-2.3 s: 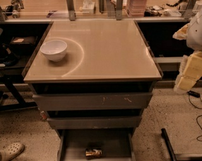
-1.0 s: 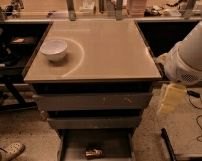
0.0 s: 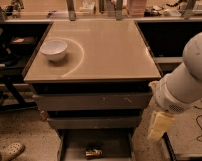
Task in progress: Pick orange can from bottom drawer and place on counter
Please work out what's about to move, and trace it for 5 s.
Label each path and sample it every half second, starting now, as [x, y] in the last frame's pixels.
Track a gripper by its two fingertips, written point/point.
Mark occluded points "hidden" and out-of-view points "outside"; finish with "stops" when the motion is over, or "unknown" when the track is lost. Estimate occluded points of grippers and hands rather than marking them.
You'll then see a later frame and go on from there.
robot gripper: [149, 84]/[151, 140] [132, 102]/[128, 156] [122, 110]/[116, 160] [114, 115]/[109, 160] [102, 123]/[102, 160] [102, 121]/[100, 160] [102, 121]/[100, 160] [105, 125]/[103, 160] [108, 129]/[106, 160] [107, 129]/[106, 160] [106, 133]/[105, 160]

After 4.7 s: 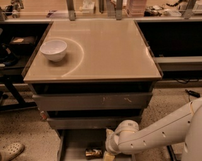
orange can: [94, 153] [94, 153] [94, 153] [94, 153] [94, 153] [94, 153] [94, 153] [94, 153] [93, 153] [92, 155] [90, 156]
robot gripper: [107, 129]/[105, 160] [105, 134]/[105, 160] [105, 136]/[105, 160] [103, 137]/[102, 160] [100, 139]/[100, 160] [98, 140]/[98, 160] [96, 141]/[96, 160] [95, 142]/[94, 160] [93, 145]/[93, 160] [92, 148]/[92, 160] [92, 151]/[91, 160]

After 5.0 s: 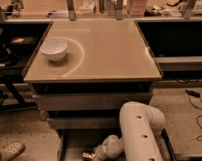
orange can: [90, 156] [92, 156] [95, 155] [95, 151] [95, 150] [93, 148] [88, 146] [89, 145] [90, 142] [90, 139] [90, 134]
robot gripper: [92, 151]/[91, 160] [94, 151]/[92, 160] [98, 149]/[95, 160] [99, 147]/[96, 158] [99, 145]/[96, 158] [97, 143]/[95, 157] [93, 140]/[91, 155] [94, 139]/[91, 154] [94, 136]/[92, 152] [94, 132]/[92, 149] [94, 127]/[93, 144]

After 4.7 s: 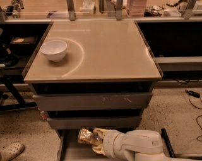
orange can: [90, 137] [91, 132] [91, 126] [94, 119] [96, 112] [100, 105] [106, 95] [110, 87] [111, 87] [116, 77] [121, 67]
robot gripper: [94, 130]/[92, 147] [95, 125]/[93, 142] [95, 119]/[94, 137] [98, 112]/[96, 130] [100, 105]/[99, 123] [104, 97]/[103, 115] [110, 88]/[108, 106] [114, 80]/[113, 99] [116, 80]/[114, 99] [120, 70]/[119, 88] [125, 60]/[123, 78]

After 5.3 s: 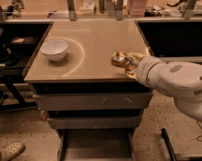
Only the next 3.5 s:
orange can: [124, 61] [121, 57] [116, 53] [109, 51] [105, 52] stops
robot gripper: [128, 54]/[126, 71] [125, 51]/[123, 68] [120, 47]/[118, 63] [113, 44]/[112, 60] [109, 45]/[109, 61] stops

